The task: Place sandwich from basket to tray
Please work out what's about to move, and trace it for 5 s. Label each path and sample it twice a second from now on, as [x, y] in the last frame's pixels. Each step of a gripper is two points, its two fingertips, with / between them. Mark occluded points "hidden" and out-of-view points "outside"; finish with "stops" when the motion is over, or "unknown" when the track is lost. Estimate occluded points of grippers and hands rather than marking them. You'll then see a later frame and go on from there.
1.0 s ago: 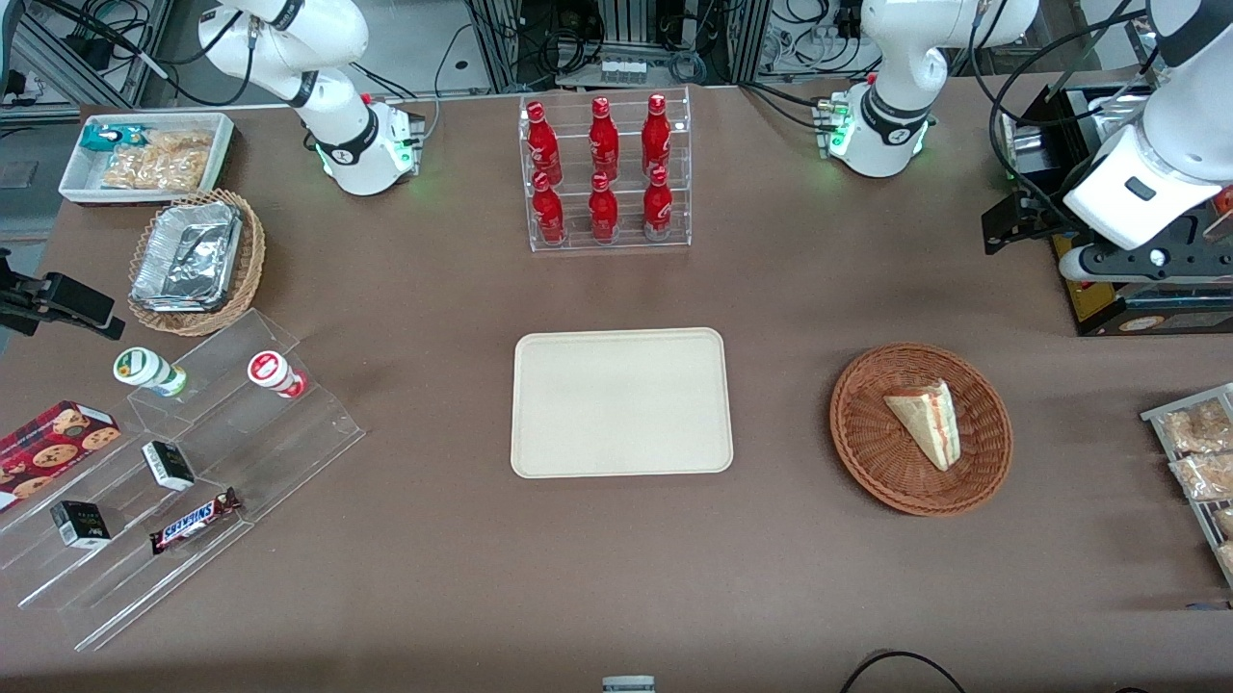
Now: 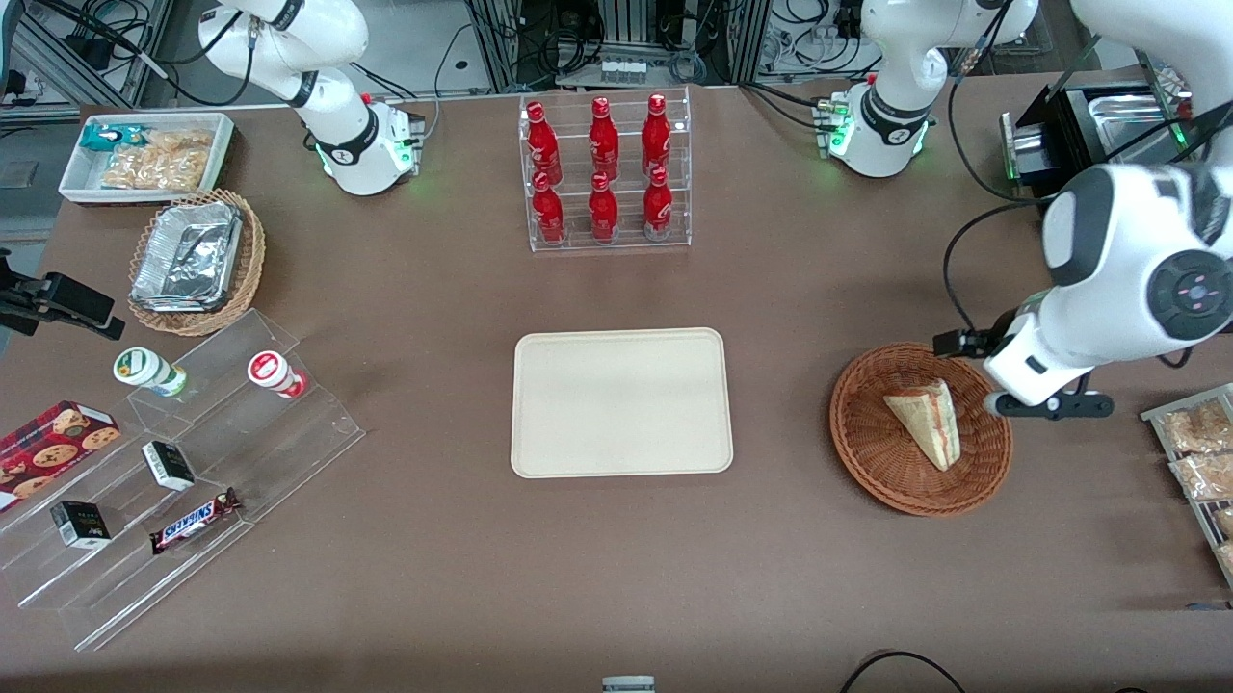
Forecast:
wrapped triangular sandwich: [929, 422] [929, 422] [929, 422] [928, 422] [925, 423] [836, 416] [742, 409] [668, 400] [638, 400] stops
gripper: [943, 351]/[1008, 351] [935, 386]/[990, 375] [928, 417]/[964, 383] [916, 422]/[949, 388] [911, 412]/[926, 399] [906, 406]/[915, 405] [763, 388]/[772, 388] [661, 370]/[669, 368] [631, 379]/[640, 377] [610, 382]/[642, 376] [641, 362]/[699, 347]

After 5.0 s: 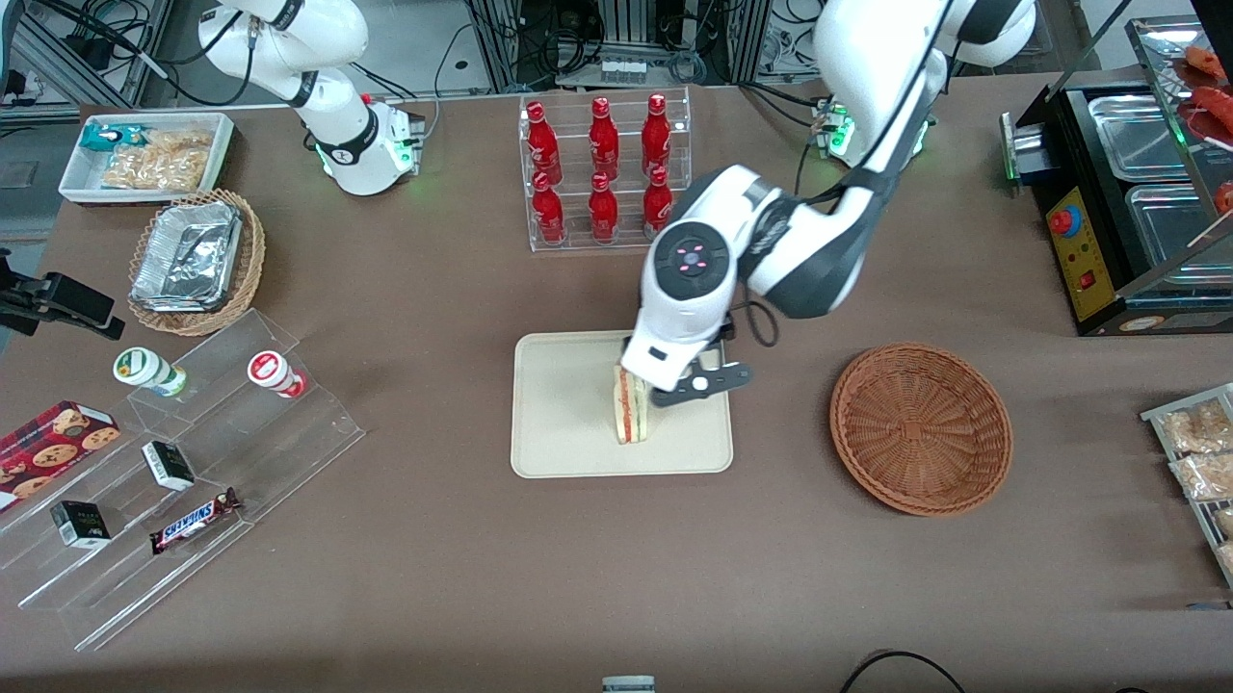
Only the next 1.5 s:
gripper: [649, 362]/[707, 345] [765, 373]/[825, 355] [890, 325]/[958, 318] [1011, 262]/[1088, 268]

